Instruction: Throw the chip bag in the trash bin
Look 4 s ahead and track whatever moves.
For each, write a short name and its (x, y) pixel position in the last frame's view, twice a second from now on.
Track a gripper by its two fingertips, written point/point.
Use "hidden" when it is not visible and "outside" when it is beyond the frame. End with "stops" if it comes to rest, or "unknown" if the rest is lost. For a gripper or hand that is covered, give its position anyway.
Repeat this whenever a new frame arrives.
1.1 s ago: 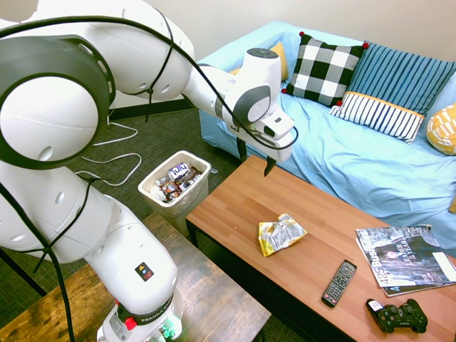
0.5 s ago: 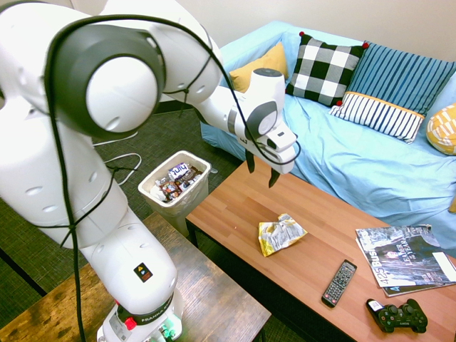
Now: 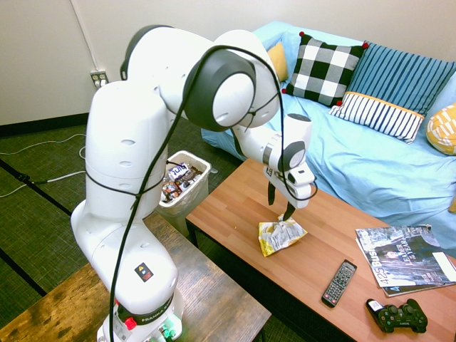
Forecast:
yellow and silver chip bag: (280, 234) (280, 234) (279, 234) (276, 228) (259, 199) (205, 161) (178, 156) (175, 159) (172, 161)
gripper: (285, 219)/(272, 204) (287, 234)/(276, 219) (286, 232)/(275, 218) (285, 229)/(279, 221) (265, 187)/(262, 184) (205, 147)/(205, 147) (179, 147)/(179, 147) (176, 152)/(176, 152) (178, 152)/(175, 151)

